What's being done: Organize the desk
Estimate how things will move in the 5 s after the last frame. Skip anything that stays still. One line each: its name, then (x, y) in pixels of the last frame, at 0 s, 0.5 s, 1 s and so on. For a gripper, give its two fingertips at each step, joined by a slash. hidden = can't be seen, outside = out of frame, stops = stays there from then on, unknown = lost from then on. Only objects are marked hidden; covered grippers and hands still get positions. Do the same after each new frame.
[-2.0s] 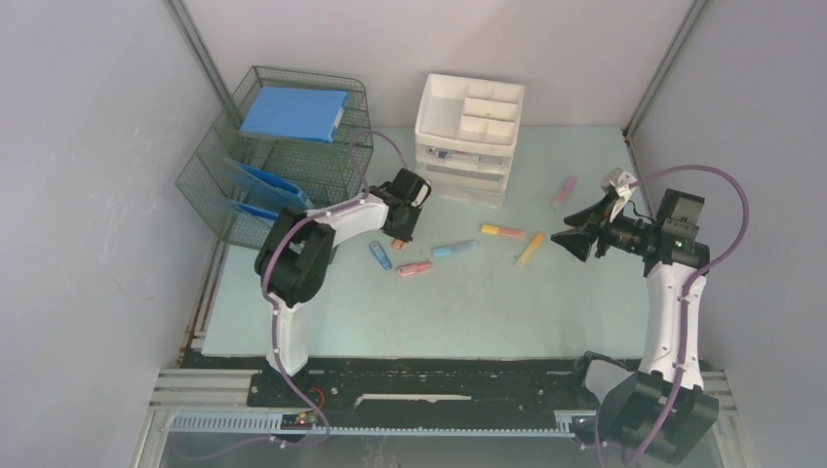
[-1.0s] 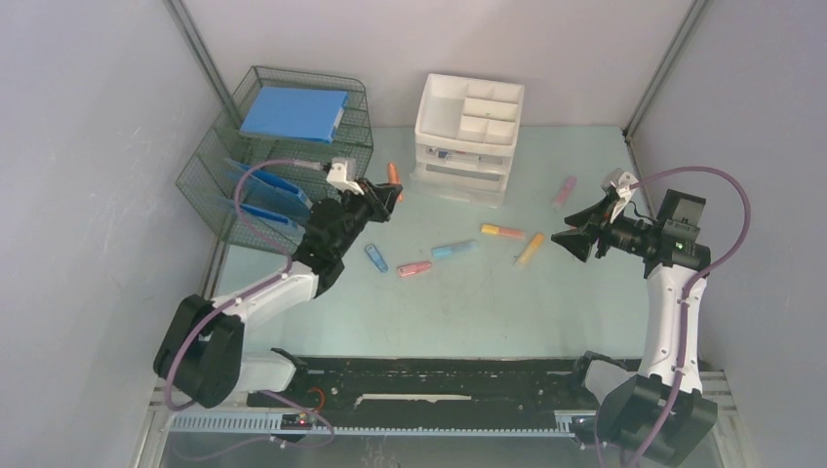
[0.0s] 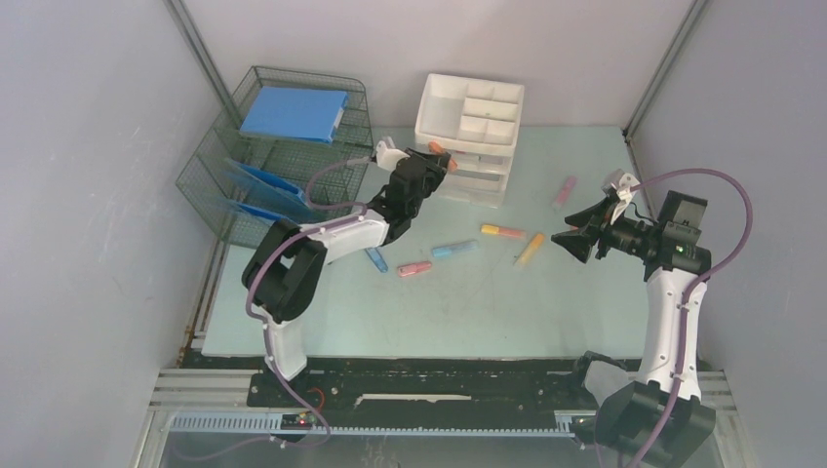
orange correction tape pen: (443, 155) (448, 160) (448, 179) stops
blue correction tape pen: (377, 257) (377, 257) (377, 257) (377, 257) (377, 257) hidden hidden hidden (388, 256) (410, 216) (440, 175)
robot's left gripper: (445, 159)/(447, 157) (447, 165)/(452, 157) (440, 164)/(449, 153) (395, 184)/(421, 175) (359, 227)/(389, 212) (358, 263)/(388, 248) (366, 260)/(384, 250) (376, 252)/(383, 248) (379, 257)/(385, 255) (401, 222)/(407, 219) (441, 156)/(444, 153)

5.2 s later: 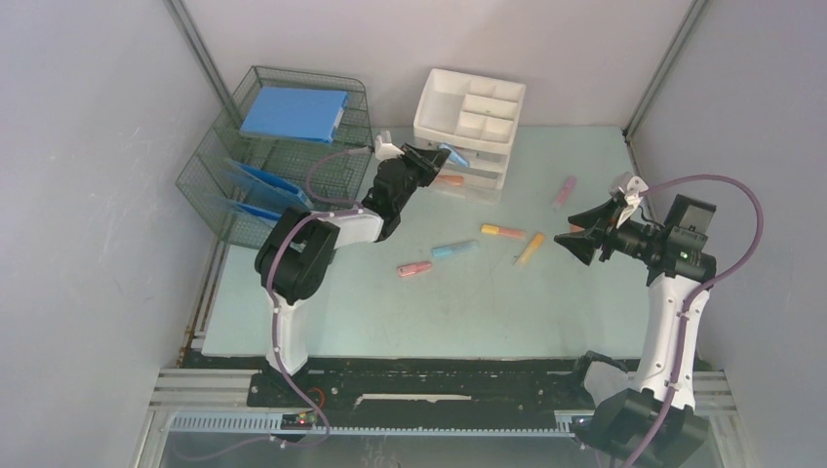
blue correction tape pen: (455, 155) (460, 166) (474, 172) (488, 176) (488, 176) (488, 176) (488, 176) (488, 176) (488, 176) (488, 176) hidden
pink correction tape pen: (413, 269) (413, 269) (413, 269) (413, 269) (413, 269) (413, 269) (413, 271) (412, 270) (411, 270) (408, 252) (429, 203)
robot's left gripper: (445, 154)/(447, 151) (443, 152)/(448, 145) (429, 156)/(438, 149) (362, 175)/(394, 173) (347, 193)/(380, 197) (317, 201)/(355, 209) (295, 216)/(336, 222) (293, 216)/(334, 221) (292, 216)/(333, 221) (287, 216)/(328, 220) (283, 216)/(325, 220)
robot's right gripper: (556, 236)/(568, 218) (557, 236)/(569, 218) (557, 236)/(570, 219) (554, 240)/(566, 220) (491, 293)/(485, 251) (428, 271)/(414, 242) (417, 280)/(408, 256) (414, 278)/(409, 261) (410, 274)/(408, 267) (407, 266)/(405, 258) (429, 208)/(429, 199)

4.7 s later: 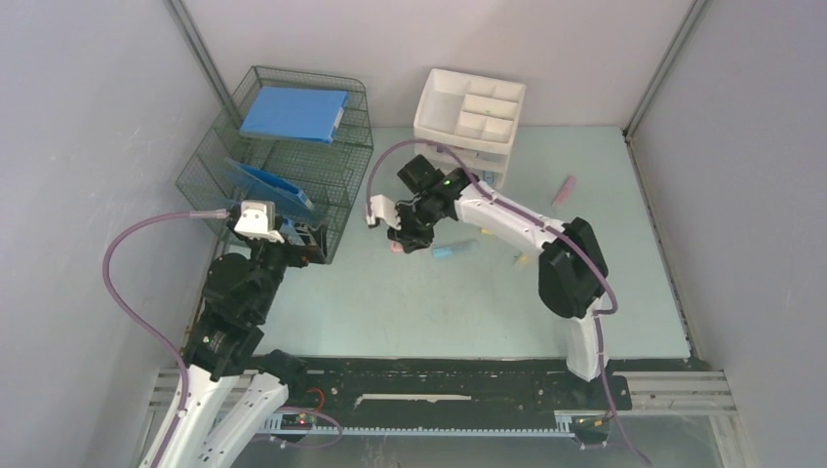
pink correction tape pen: (407, 244) (435, 195) (448, 182) hidden hidden hidden hidden hidden hidden (469, 169) (469, 169)
clear plastic drawer: (457, 177) (457, 177) (457, 177) (457, 177) (457, 177) (458, 176) (460, 168) (464, 155) stops
robot's left gripper: (284, 215)/(326, 219) (283, 217)/(325, 220) (283, 217)/(325, 220) (283, 217)/(325, 220) (283, 217)/(325, 220) (283, 216)/(325, 220) (282, 216)/(325, 220) (282, 216)/(325, 220) (289, 215)/(330, 221) (349, 214)/(379, 222) (405, 224)/(429, 226)
robot's right gripper: (407, 249)/(407, 241) (441, 187)/(443, 179) (458, 171)/(461, 163) (454, 181)/(463, 158) (436, 210)/(442, 187) (429, 209)/(431, 197) (448, 195)/(448, 195) (453, 179)/(460, 163) (443, 207)/(453, 182) (503, 243)/(512, 215) (520, 256)/(534, 227)

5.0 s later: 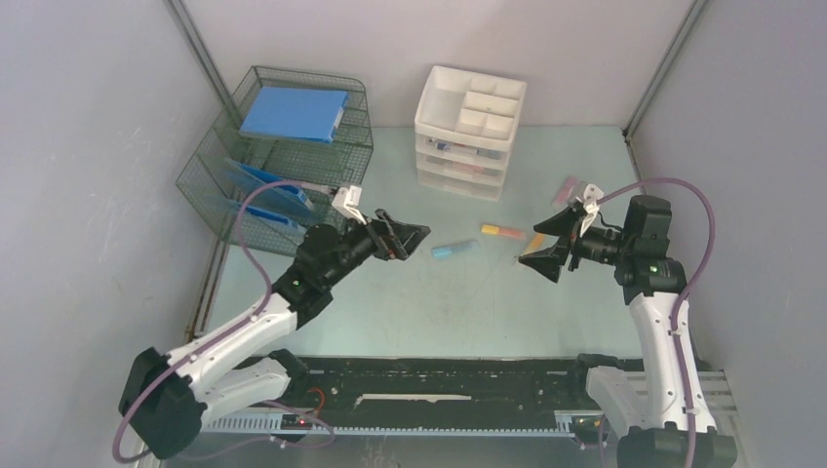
orange correction tape pen: (452, 165) (452, 165) (452, 165) (452, 165) (452, 165) (452, 165) (452, 165) (452, 170) (451, 182) (448, 187) (445, 188)
blue correction tape pen: (488, 169) (488, 169) (488, 169) (488, 169) (488, 169) (488, 169) (488, 169) (488, 174) (487, 187) (483, 193) (481, 195)
pink correction tape pen: (469, 169) (469, 169) (469, 169) (469, 169) (469, 169) (469, 169) (469, 169) (469, 174) (469, 186) (465, 192) (463, 194)
white drawer organizer: (468, 132) (468, 132) (468, 132) (468, 132) (468, 132) (468, 132) (468, 132) (467, 135) (467, 146) (464, 151) (462, 151)
clear plastic drawer: (464, 155) (464, 155) (464, 155) (464, 155) (464, 155) (464, 155) (464, 155) (464, 159) (464, 170) (460, 175) (458, 177)
empty clear plastic drawer: (461, 175) (461, 175) (461, 175) (461, 175) (461, 175) (461, 175) (461, 175) (461, 178) (460, 190) (457, 194) (455, 196)
robot's left gripper: (403, 224)/(427, 227) (433, 217)/(452, 209) (447, 200)/(457, 188) (433, 211)/(448, 199) (387, 212)/(415, 208) (356, 240)/(385, 237) (352, 252)/(379, 248) (359, 256)/(385, 253) (379, 253)/(400, 246) (418, 236)/(435, 226) (435, 229)/(449, 215)
robot's right gripper: (520, 256)/(533, 228) (525, 249)/(543, 221) (526, 248)/(544, 220) (521, 207)/(541, 196) (496, 116)/(524, 119) (511, 112)/(531, 119) (513, 112)/(525, 116) (514, 114)/(517, 114) (514, 129)/(517, 131) (508, 138)/(511, 139) (502, 133)/(512, 139)

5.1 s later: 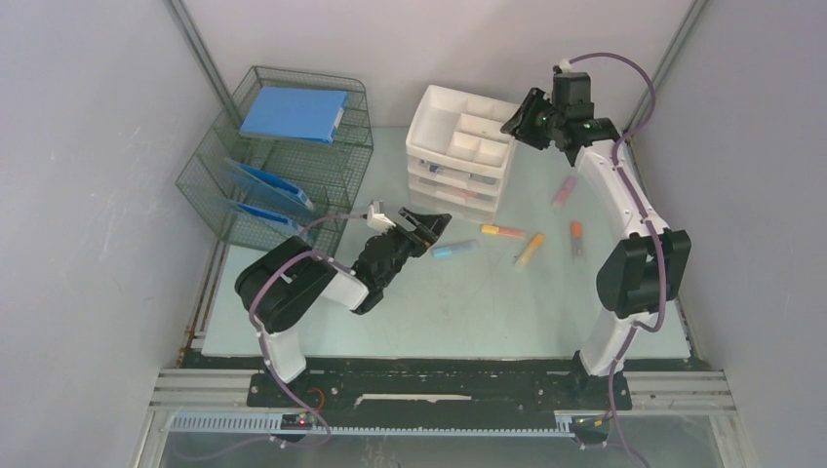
orange correction tape pen: (445, 189) (445, 189) (445, 189) (445, 189) (449, 188) (444, 185) (441, 182) (439, 178) (438, 175) stops
blue correction tape pen: (481, 195) (481, 195) (481, 195) (481, 195) (486, 193) (478, 192) (474, 190) (473, 187) (472, 183) stops
pink correction tape pen: (463, 194) (463, 194) (463, 194) (463, 194) (468, 192) (459, 190) (455, 188) (455, 185) (456, 182) stops
clear plastic drawer: (457, 177) (457, 177) (457, 177) (458, 177) (462, 176) (452, 175) (446, 174) (444, 171) stops
empty clear plastic drawer: (455, 197) (455, 197) (455, 197) (456, 197) (459, 197) (444, 198) (436, 198) stops
robot's left gripper: (435, 228)/(449, 215) (423, 225)/(440, 215) (401, 213)/(419, 203) (411, 226)/(426, 211) (427, 219)/(439, 202) (437, 215)/(447, 199) (438, 206)/(445, 195) (436, 201)/(442, 195) stops
robot's right gripper: (503, 129)/(516, 136) (510, 117)/(542, 112) (499, 144)/(529, 139) (503, 157)/(523, 159) (516, 153)/(516, 153) (510, 151)/(510, 151) (506, 153)/(506, 153) (511, 151)/(511, 151) (511, 144)/(511, 144) (510, 134)/(510, 134) (510, 132)/(510, 132)

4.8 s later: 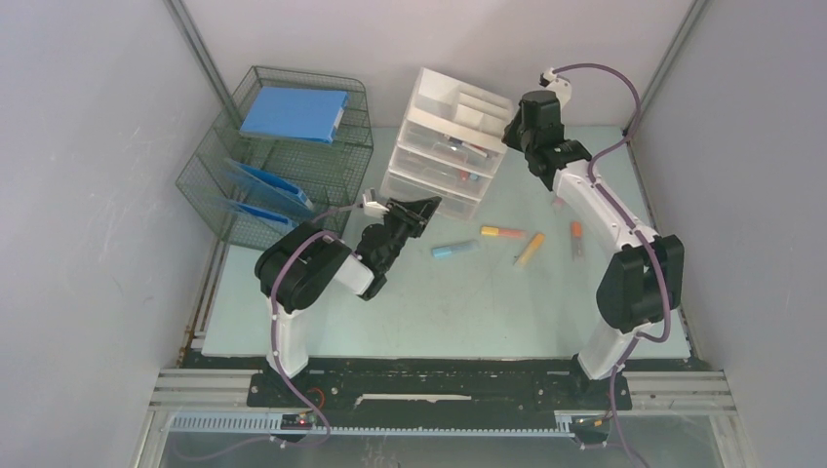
clear plastic drawer: (441, 164) (438, 172) (438, 174) (441, 178) (445, 180) stops
empty clear plastic drawer: (430, 193) (430, 204) (429, 211) (434, 216) (442, 217) (448, 219) stops
robot's left gripper: (438, 201)/(439, 197) (437, 212)/(437, 210) (436, 219)/(437, 218) (437, 237)/(437, 236) (419, 242)/(420, 239) (391, 224)/(409, 221) (362, 234)/(392, 235) (370, 253)/(396, 259) (372, 261)/(397, 267) stops
robot's right gripper: (511, 130)/(511, 130) (506, 134)/(506, 134) (506, 131)/(506, 131) (505, 133)/(505, 133) (502, 137)/(502, 137) (496, 138)/(500, 138) (479, 146)/(510, 135) (482, 215)/(489, 191) (464, 220)/(465, 214) (462, 212)/(462, 209) (462, 215)/(462, 197)

